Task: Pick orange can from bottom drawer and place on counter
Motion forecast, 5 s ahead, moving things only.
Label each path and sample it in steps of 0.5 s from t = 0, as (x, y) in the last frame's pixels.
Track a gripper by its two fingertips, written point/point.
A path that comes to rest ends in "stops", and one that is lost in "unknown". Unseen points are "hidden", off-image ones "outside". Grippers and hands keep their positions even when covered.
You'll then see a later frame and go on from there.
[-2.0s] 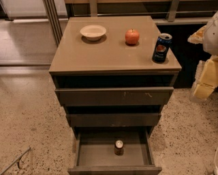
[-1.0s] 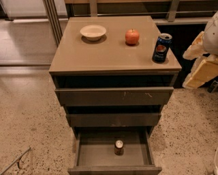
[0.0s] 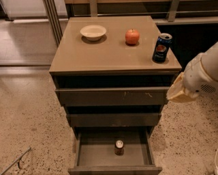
robot gripper with yellow fingers: (168, 99)/(168, 95) (149, 125)/(148, 121) (136, 140)/(136, 137) (135, 140)/(136, 137) (135, 139)/(136, 136) (138, 143)/(140, 129) (140, 155)/(146, 110) (141, 156)/(150, 105) (145, 151)/(158, 99) (155, 140)/(176, 86) (159, 134)/(184, 84)

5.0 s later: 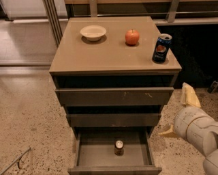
robot gripper with yellow fingers: (159, 134)/(184, 84) (152, 130)/(179, 86) (143, 121)/(174, 90) (143, 115)/(175, 86) (142, 110)/(175, 82) (148, 92)/(182, 68) (154, 72)/(184, 55) (167, 56)/(197, 39) (182, 42)/(215, 27) (180, 41)/(213, 25) outside

